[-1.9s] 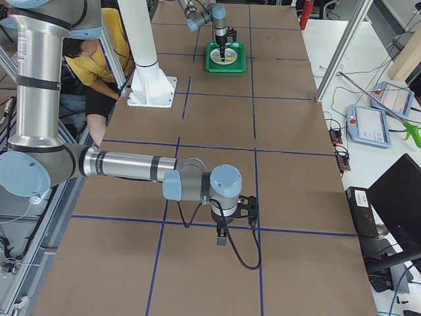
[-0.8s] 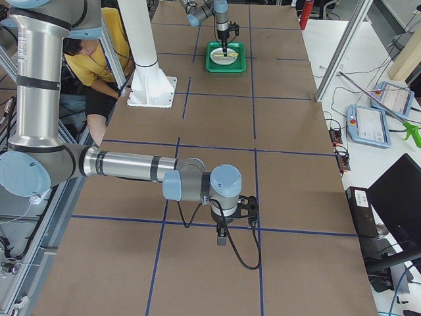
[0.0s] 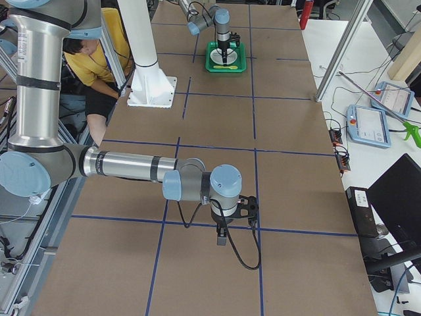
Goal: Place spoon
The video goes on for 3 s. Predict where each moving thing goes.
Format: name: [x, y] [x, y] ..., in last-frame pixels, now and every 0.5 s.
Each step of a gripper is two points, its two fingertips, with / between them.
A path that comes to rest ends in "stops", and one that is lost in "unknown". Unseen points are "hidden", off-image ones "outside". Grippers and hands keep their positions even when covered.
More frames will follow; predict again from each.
right gripper: [225, 66]/[225, 64] [233, 52]/[233, 50] [237, 42]/[237, 40] outside outside outside outside

